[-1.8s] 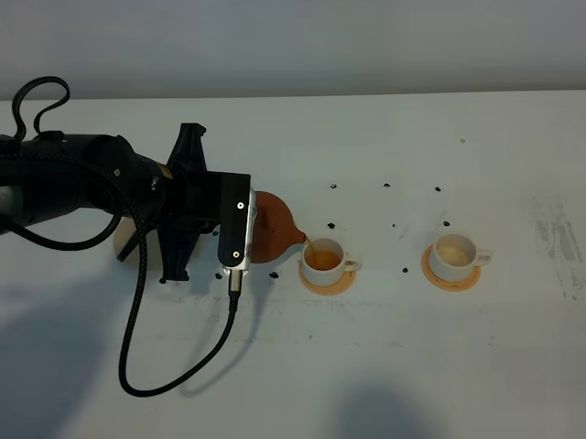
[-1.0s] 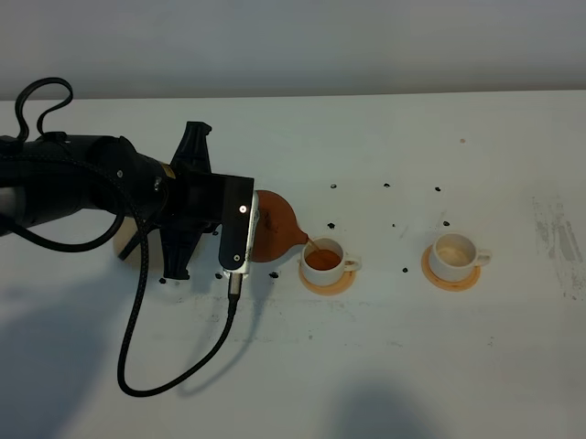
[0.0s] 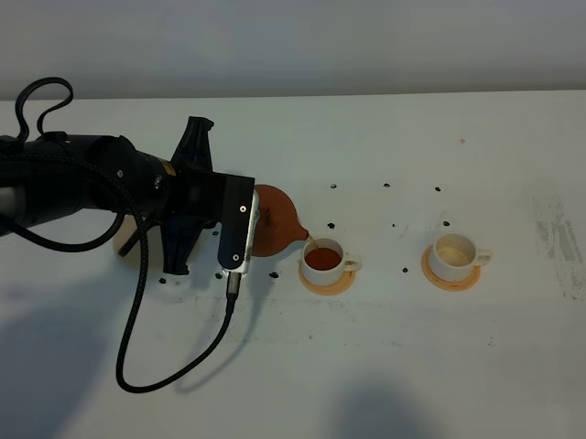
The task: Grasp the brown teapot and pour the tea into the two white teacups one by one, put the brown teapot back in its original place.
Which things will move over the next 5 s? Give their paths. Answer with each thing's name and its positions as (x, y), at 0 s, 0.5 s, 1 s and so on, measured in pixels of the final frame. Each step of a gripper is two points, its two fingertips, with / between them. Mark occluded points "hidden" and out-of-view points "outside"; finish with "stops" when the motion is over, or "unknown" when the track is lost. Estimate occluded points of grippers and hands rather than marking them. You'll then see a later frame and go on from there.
brown teapot: (267, 219) (269, 219) (271, 217) (273, 215) (271, 216) (270, 216) (270, 213) (273, 215) (275, 218) (270, 231) (257, 254)
black robot gripper: (226, 199)/(223, 212) (229, 197)/(225, 210) (231, 195)/(227, 208) (233, 193)/(229, 206) (233, 193)/(228, 206) (233, 192)/(227, 205) (233, 190)/(227, 202) (234, 194)/(229, 206) (235, 198)/(232, 210) (227, 214)/(226, 227) (212, 242)/(213, 256)

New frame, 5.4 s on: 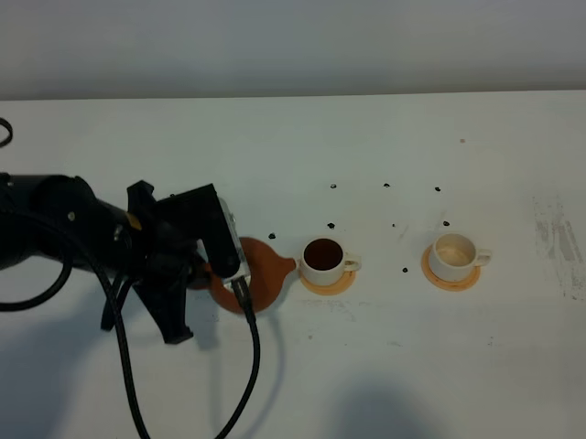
brown teapot: (245, 274) (239, 301) (256, 250) (291, 202) (370, 186) (392, 203) (400, 207) (401, 205) (408, 206) (415, 204) (419, 202)
black robot gripper: (199, 267)/(202, 281) (192, 299)/(197, 313) (209, 249)/(214, 263) (245, 200)/(250, 214) (324, 177)/(327, 190) (350, 184)/(349, 198) (361, 183)/(358, 196) (364, 178)/(360, 191) (375, 177)/(368, 189) (386, 173)/(378, 184) (392, 168)/(383, 179)

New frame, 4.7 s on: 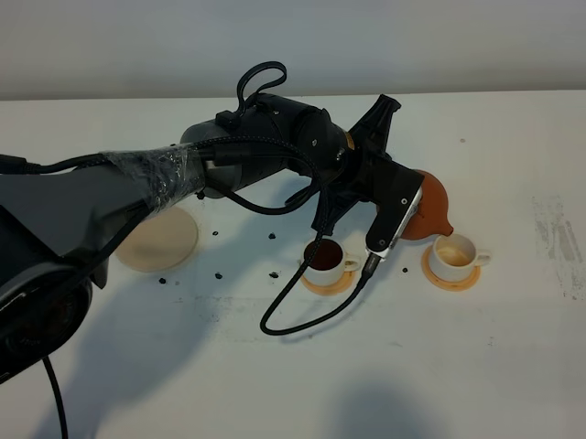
brown teapot: (417, 202) (420, 201) (423, 200) (425, 194) (425, 192) (430, 192) (432, 192) (431, 192) stops
black robot gripper: (388, 170)/(380, 181) (394, 167)/(385, 178) (399, 165)/(390, 174) (403, 160)/(394, 169) (405, 157)/(395, 165) (411, 157)/(401, 165) (413, 157)/(403, 166) (413, 157)/(403, 166) (411, 159)/(401, 166) stops

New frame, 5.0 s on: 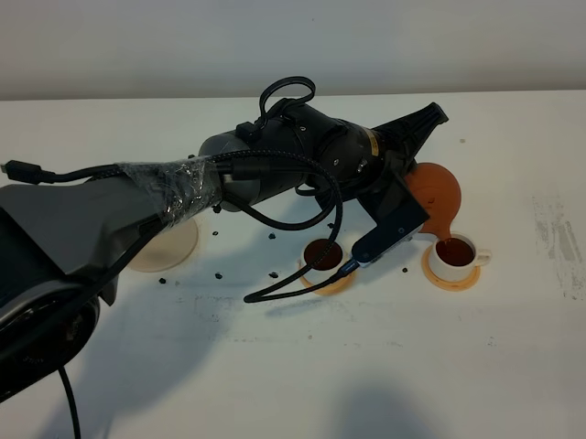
brown teapot: (430, 197) (429, 196) (440, 190) (433, 198) (425, 212) (417, 249) (410, 296) (412, 308) (413, 293) (368, 260) (270, 196)
black robot gripper: (415, 162)/(404, 169) (414, 161)/(403, 168) (415, 157)/(406, 167) (396, 174)/(392, 187) (382, 193)/(380, 207) (372, 232)/(371, 246) (366, 279)/(365, 293) (369, 296)/(370, 311) (371, 288)/(374, 302) (326, 261)/(332, 275) (229, 200)/(237, 214)

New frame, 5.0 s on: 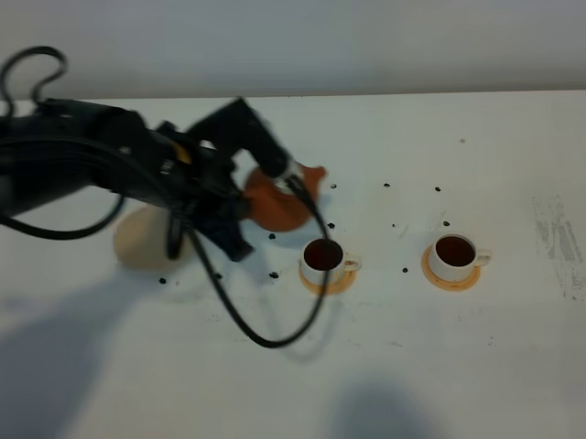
brown teapot: (279, 198) (169, 175) (161, 193) (153, 211) (146, 226) (150, 230) stops
black robot gripper: (238, 201)/(245, 215) (132, 188)/(142, 200) (124, 209)/(135, 220) (116, 229)/(128, 239) (110, 248)/(123, 257) (114, 253)/(127, 262) (114, 253)/(131, 262) (93, 244)/(136, 254) (41, 218)/(90, 226) outside outside

